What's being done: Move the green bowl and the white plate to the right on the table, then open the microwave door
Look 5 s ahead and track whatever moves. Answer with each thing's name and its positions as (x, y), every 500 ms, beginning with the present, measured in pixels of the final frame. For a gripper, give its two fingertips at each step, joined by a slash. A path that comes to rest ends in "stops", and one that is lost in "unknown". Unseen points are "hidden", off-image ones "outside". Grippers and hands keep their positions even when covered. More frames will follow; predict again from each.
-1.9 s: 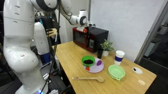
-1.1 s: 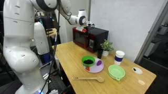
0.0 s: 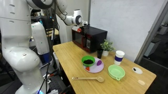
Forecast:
microwave door with red handle: (79, 39) (78, 39) (77, 39) (75, 40) stops
gripper: (84, 38)/(83, 38) (83, 38)/(82, 38) (81, 38)/(80, 38) (75, 39)/(75, 38) (74, 39)/(73, 38) (72, 26)/(69, 26) (76, 26)/(70, 24) (79, 29)/(74, 27) (80, 32)/(75, 29) stops

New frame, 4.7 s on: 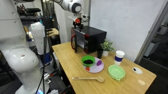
microwave door with red handle: (74, 40) (74, 40) (74, 40) (74, 40) (74, 40) (74, 40) (73, 40) (73, 40) (73, 40) (71, 40) (67, 40)
gripper: (81, 32)/(76, 29) (81, 32)/(76, 29) (80, 33)/(76, 31) (81, 35)/(76, 33) (82, 35)/(78, 33) (81, 35)/(77, 33) (79, 33)/(74, 32) (79, 32)/(75, 31) (81, 36)/(77, 34) (77, 36)/(73, 34) (73, 35)/(68, 32)

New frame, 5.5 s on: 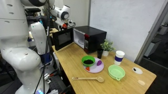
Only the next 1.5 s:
gripper: (66, 35)/(62, 32) (68, 35)/(63, 32) (72, 30)/(66, 27) (74, 26)/(68, 24)

